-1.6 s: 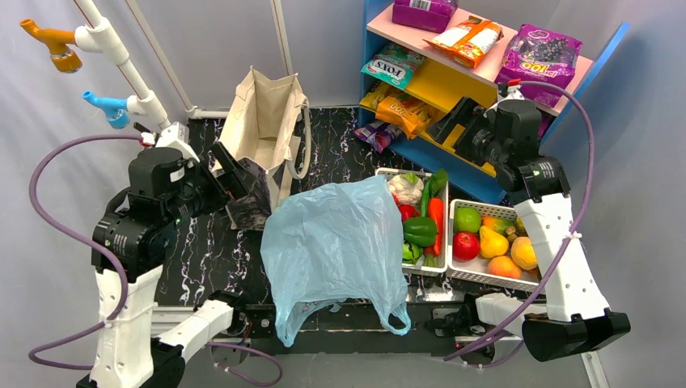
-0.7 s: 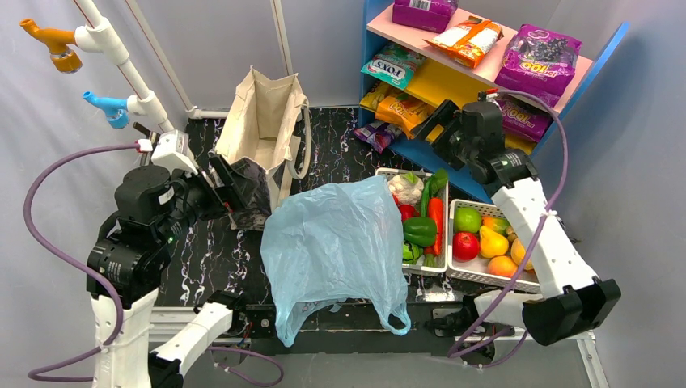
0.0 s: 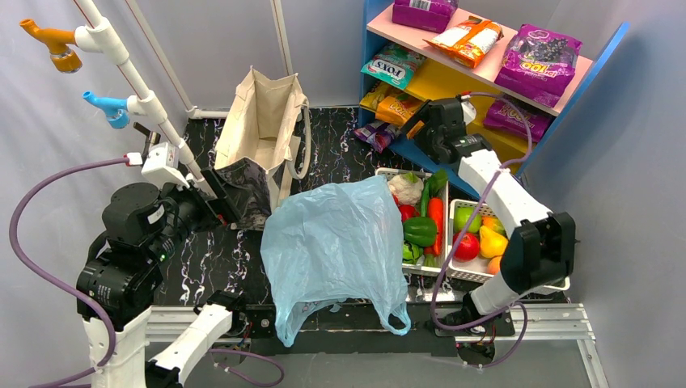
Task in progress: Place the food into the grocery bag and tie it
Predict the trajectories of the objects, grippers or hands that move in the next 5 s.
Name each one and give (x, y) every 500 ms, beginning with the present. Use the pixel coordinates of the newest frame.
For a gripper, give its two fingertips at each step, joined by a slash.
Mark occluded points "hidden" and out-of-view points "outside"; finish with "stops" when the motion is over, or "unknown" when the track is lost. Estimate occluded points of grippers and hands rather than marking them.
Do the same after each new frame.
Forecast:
orange snack bag: (405, 114) (402, 115) (400, 117) (406, 119) (410, 126) (400, 136) (373, 129) (327, 105) (290, 93) (269, 93) (263, 122)
robot's left gripper: (216, 195)/(249, 189) (212, 196)/(246, 189) (212, 195)/(246, 187) (216, 192)/(250, 185) (215, 198)/(248, 190) (211, 209)/(242, 201) (215, 216)/(245, 205) (221, 218)/(250, 207) (219, 217)/(249, 206) (196, 172)/(230, 151) (186, 172)/(222, 153)
robot's right gripper: (404, 128)/(425, 149) (399, 112)/(419, 133) (404, 121)/(412, 129) (409, 131)/(409, 131) (418, 131)/(418, 131) (410, 141)/(411, 141) (387, 137)/(387, 137) (352, 99)/(352, 99) (296, 83)/(296, 83) (264, 66)/(264, 66) (256, 81)/(257, 84)

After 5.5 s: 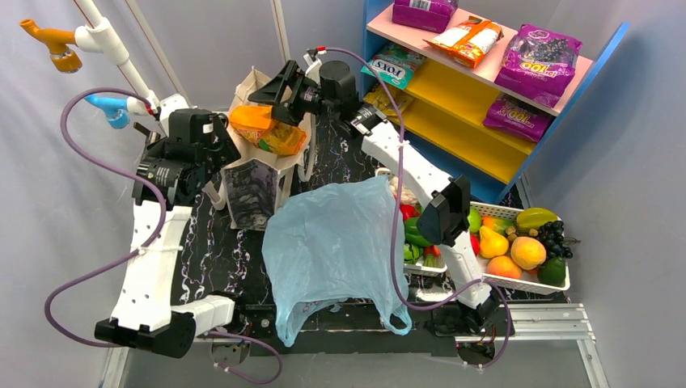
orange snack bag: (267, 131) (281, 149) (286, 158) (282, 162) (284, 172) (286, 177) (285, 180) (284, 180) (284, 181) (289, 186) (290, 195)
beige canvas tote bag: (265, 151) (275, 155) (280, 159) (278, 162) (278, 170) (277, 172) (276, 174) stops
light blue plastic bag: (334, 251) (338, 252) (341, 254) (341, 255) (340, 258) (340, 260) (340, 260) (340, 260) (340, 261) (350, 273) (361, 286)
robot's left gripper: (189, 167)/(224, 150) (199, 167)/(231, 149) (229, 161)/(255, 148) (226, 159)/(253, 145) (237, 157)/(238, 157) (234, 158)/(234, 158) (233, 161)/(233, 160) (233, 162)/(233, 162) (232, 164)/(232, 164) (233, 165)/(233, 164) (226, 168)/(226, 168)
robot's right gripper: (249, 95)/(263, 111) (271, 128)/(294, 136) (266, 134)/(288, 141) (264, 138)/(285, 143) (267, 139)/(290, 144) (308, 167)/(337, 163) (342, 161)/(367, 168) (327, 162)/(349, 167) (335, 161)/(359, 161) (333, 167)/(334, 167) (324, 122)/(324, 122)

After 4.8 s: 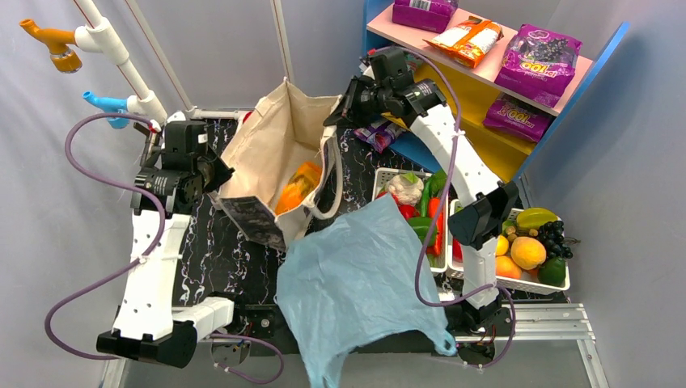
orange snack bag: (297, 189) (284, 202) (284, 202) (281, 202) stops
beige canvas tote bag: (279, 166) (275, 189) (275, 189) stops
robot's left gripper: (225, 171)/(225, 171) (211, 183)/(240, 167) (233, 165)/(233, 165) (226, 167)/(226, 167) (229, 168)/(229, 168) (231, 168)/(231, 168) (236, 168)/(236, 168) stops
robot's right gripper: (326, 124)/(326, 124) (326, 145)/(326, 145) (325, 148)/(325, 148) (318, 123)/(337, 135) (378, 87)/(408, 87) (445, 76)/(488, 72) (493, 68)/(539, 68) (501, 68)/(544, 73) (522, 77)/(530, 79) (532, 80)/(532, 80) (559, 62)/(559, 62)

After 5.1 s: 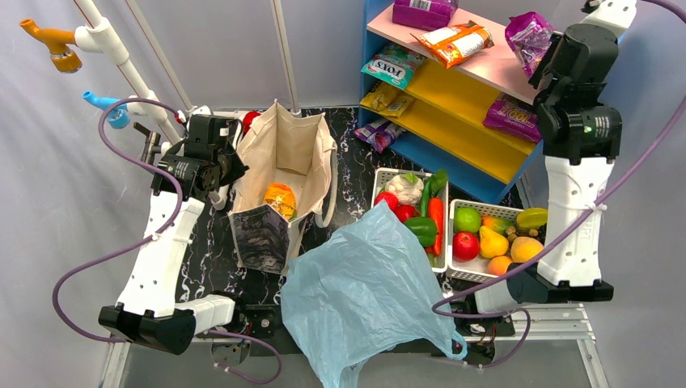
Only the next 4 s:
large purple snack bag: (537, 50) (514, 60) (404, 71) (324, 122) (311, 156) (302, 181) (293, 182) stops
beige canvas tote bag: (280, 187) (281, 187) (283, 187) (285, 187) (287, 188) (294, 194) (292, 190) stops
robot's right gripper: (558, 62)/(558, 62) (527, 48)/(527, 48) (414, 59)/(414, 59) (326, 111)/(326, 111) (316, 142)/(316, 142) (286, 117)/(310, 114) (323, 131)/(352, 124) (341, 176)/(367, 169) (337, 169)/(337, 169)

